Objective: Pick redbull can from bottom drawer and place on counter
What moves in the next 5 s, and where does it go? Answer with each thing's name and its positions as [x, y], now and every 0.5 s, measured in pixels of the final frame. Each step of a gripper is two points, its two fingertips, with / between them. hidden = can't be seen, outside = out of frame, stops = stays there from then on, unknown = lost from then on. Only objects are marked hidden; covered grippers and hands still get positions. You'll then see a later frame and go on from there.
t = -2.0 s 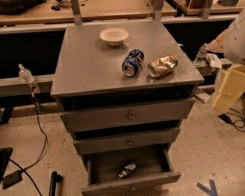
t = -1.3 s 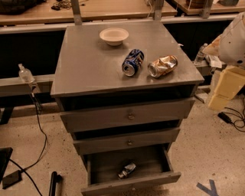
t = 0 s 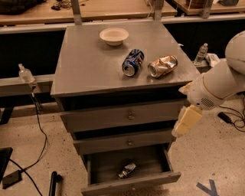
robot gripper: [179, 90]/[174, 134] [176, 97]/[175, 139] [174, 106]/[179, 145] [168, 111]/[179, 151] [160, 116]/[176, 155] [152, 125]/[174, 165] [142, 136]/[168, 175] [141, 136]/[167, 174] [136, 138]/[164, 172] [134, 140]/[162, 172] [131, 143]/[160, 172]

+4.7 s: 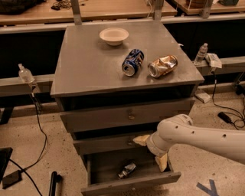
robot gripper: [133, 140]/[162, 171] [130, 144]/[160, 172] [128, 149]/[157, 172] [126, 152]/[155, 172] [125, 154]/[154, 171] [124, 155]/[153, 169] [123, 156]/[152, 169] [121, 158]/[148, 170] [118, 161]/[143, 171] [116, 164]/[139, 172] [117, 166]/[136, 172]

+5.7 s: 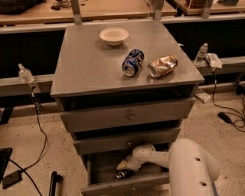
crushed silver Red Bull can: [125, 172] [123, 171] [123, 170] [129, 168] [133, 165] [138, 163] [144, 162] [149, 161] [150, 159] [152, 159] [154, 161]
robot gripper: [117, 168]/[133, 173] [119, 169]/[127, 172] [120, 168]/[126, 171] [127, 165]/[131, 169] [132, 162]/[135, 167] [137, 159]/[140, 165] [144, 158]/[146, 164] [150, 157]/[151, 163] [150, 155]/[152, 161] [152, 155]/[154, 161] [154, 157]/[155, 163]

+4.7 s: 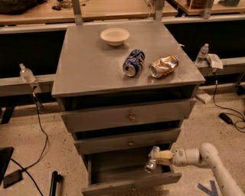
crushed silver Red Bull can: [152, 160] [153, 161] [151, 159] [150, 158] [154, 161] [156, 161] [155, 156] [149, 131] [139, 96] [137, 78] [133, 66]
robot gripper: [152, 155]/[154, 162] [153, 157]/[155, 162] [150, 155]/[152, 160] [150, 155]/[152, 159] [153, 158]/[155, 161] [155, 158]/[157, 160] [154, 153]/[156, 155] [147, 127]/[150, 130] [137, 92]/[141, 97] [135, 74]/[139, 80] [131, 62]/[135, 68]

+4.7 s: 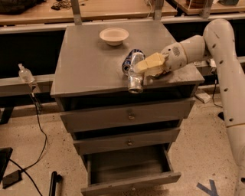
crushed silver Red Bull can: [136, 72] [132, 62] [127, 52] [118, 42] [105, 34] [101, 33] [99, 37] [97, 42] [96, 45] [98, 47] [100, 47]
robot gripper: [134, 69]/[138, 74] [129, 58]/[134, 64] [125, 48]/[129, 54] [115, 39]/[120, 45] [103, 30]/[108, 35] [98, 30]/[104, 34] [95, 34]/[101, 38] [93, 39]/[100, 43] [93, 41]/[100, 46] [94, 44]/[101, 48] [96, 44]/[104, 48]

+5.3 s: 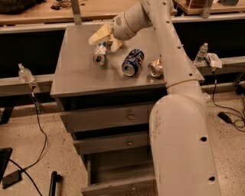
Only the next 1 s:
crushed silver Red Bull can: [101, 53] [104, 53] [107, 53]
robot gripper: [90, 42]/[113, 51] [85, 33]/[120, 49] [87, 28]/[120, 46]

